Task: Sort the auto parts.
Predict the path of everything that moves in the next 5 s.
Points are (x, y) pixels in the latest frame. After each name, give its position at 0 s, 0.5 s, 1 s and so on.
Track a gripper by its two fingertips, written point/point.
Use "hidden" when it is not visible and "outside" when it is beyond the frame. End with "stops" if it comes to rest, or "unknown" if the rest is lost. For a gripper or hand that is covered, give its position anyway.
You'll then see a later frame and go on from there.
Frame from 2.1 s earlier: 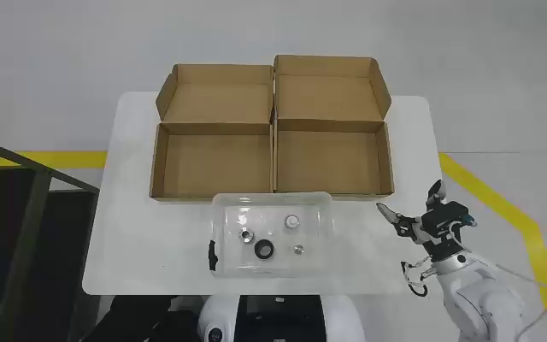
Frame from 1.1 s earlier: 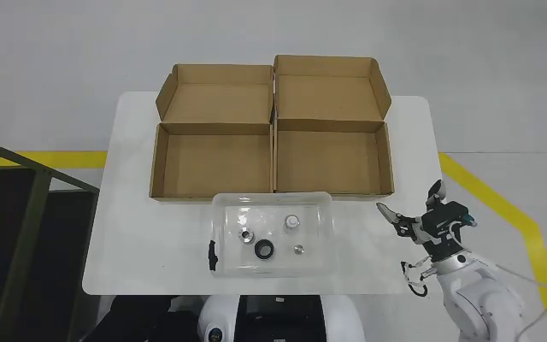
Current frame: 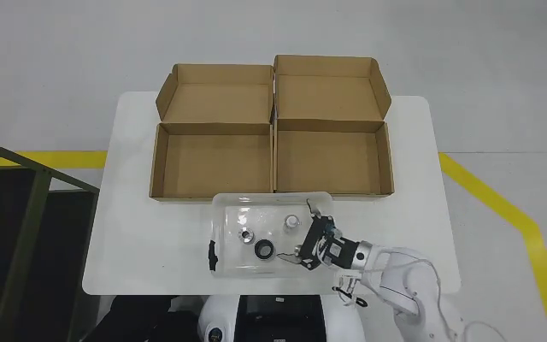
small white dropper bottle: (291, 223) (291, 223) (291, 223) (288, 221) (286, 201) (296, 186) (300, 186) (292, 185) (295, 168) (297, 166) (299, 163)
robot's right gripper: (278, 259)/(304, 203) (278, 255)/(304, 204) (283, 229)/(291, 213) (280, 227)/(287, 212) (281, 206)/(290, 191) (292, 191)/(301, 175) (298, 193)/(305, 175) (287, 191)/(296, 174) (290, 171)/(299, 160) (292, 161)/(301, 152) (290, 166)/(306, 150)

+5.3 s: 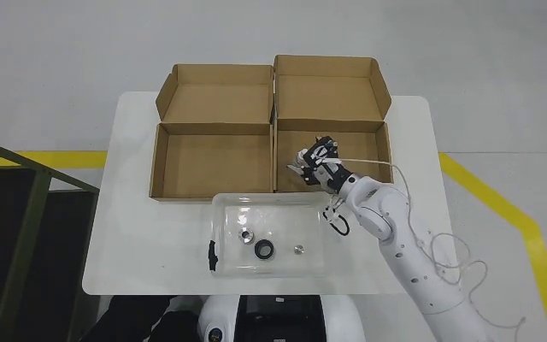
small amber part with silver cap: (298, 250) (298, 250) hidden hidden hidden hidden hidden hidden (275, 193) (276, 179) (279, 178)
robot's right gripper: (287, 169)/(317, 140) (281, 210)/(312, 160) (287, 260)/(301, 199) (298, 263)/(305, 204) (298, 270)/(301, 213) (297, 273)/(298, 222) (294, 249)/(294, 244) (281, 224)/(282, 219) (268, 196)/(271, 190) (273, 179)/(276, 172) (268, 184)/(271, 178)

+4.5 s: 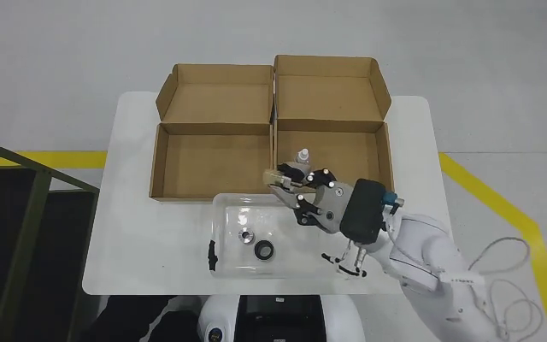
small amber part with silver cap: (276, 179) (279, 178) (304, 173) (323, 169) hidden hidden hidden hidden (326, 165) stops
robot's right gripper: (273, 179)/(276, 172) (268, 184)/(271, 178) (301, 173)/(304, 168) (317, 168)/(319, 165) (319, 166)/(322, 163) (317, 170)/(325, 159) (308, 174)/(339, 132) (291, 207)/(318, 152) (274, 246)/(291, 185) (270, 272)/(281, 212) (270, 269)/(277, 220)

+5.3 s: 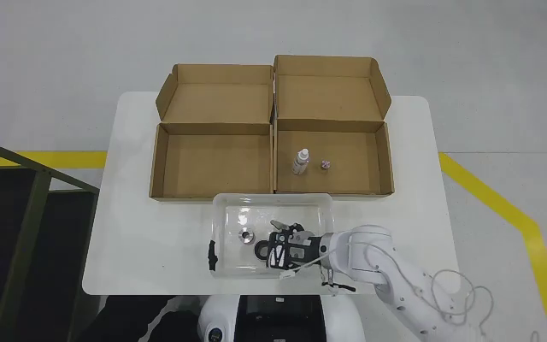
dark cylindrical sleeve: (264, 250) (264, 250) (262, 248) (263, 236) (264, 218) (265, 196) (271, 175) (284, 169) (272, 169) (260, 169) (252, 169)
robot's right gripper: (269, 270)/(275, 222) (263, 266)/(268, 225) (256, 264)/(259, 238) (257, 254)/(261, 229) (258, 231)/(264, 204) (251, 206)/(261, 179) (264, 186)/(275, 160) (284, 179)/(294, 153) (271, 181)/(282, 158) (249, 180)/(263, 159) (239, 176)/(253, 156)

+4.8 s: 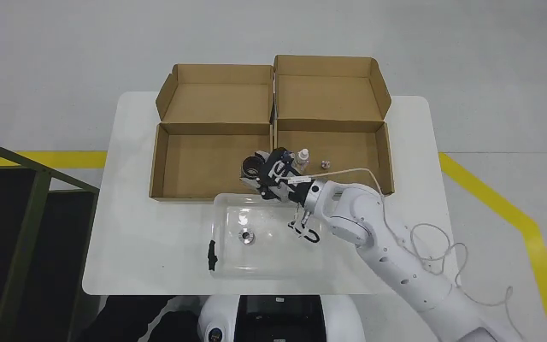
silver metal fitting: (246, 237) (246, 237) (246, 237) (246, 237) hidden hidden hidden hidden hidden hidden (239, 207)
robot's right gripper: (242, 178)/(255, 157) (239, 177)/(251, 158) (239, 179)/(250, 160) (238, 187)/(257, 154) (224, 187)/(248, 140) (217, 244)/(230, 182) (232, 258)/(239, 210) (242, 255)/(247, 218) (242, 242)/(245, 225) (230, 235)/(233, 219) (224, 212)/(230, 194)

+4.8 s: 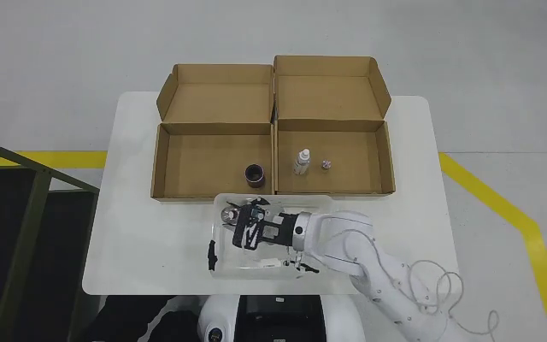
silver metal fitting: (230, 215) (254, 196) (277, 176) (301, 156) (275, 168) (250, 180) hidden hidden hidden hidden hidden
robot's right gripper: (225, 222)/(229, 205) (241, 196)/(250, 175) (271, 170)/(284, 150) (290, 163)/(301, 143) (257, 179)/(266, 161) (240, 188)/(248, 173) (226, 185)/(232, 171) (218, 179)/(224, 165) (218, 179)/(222, 166) (221, 179)/(225, 166) (219, 182)/(226, 162)

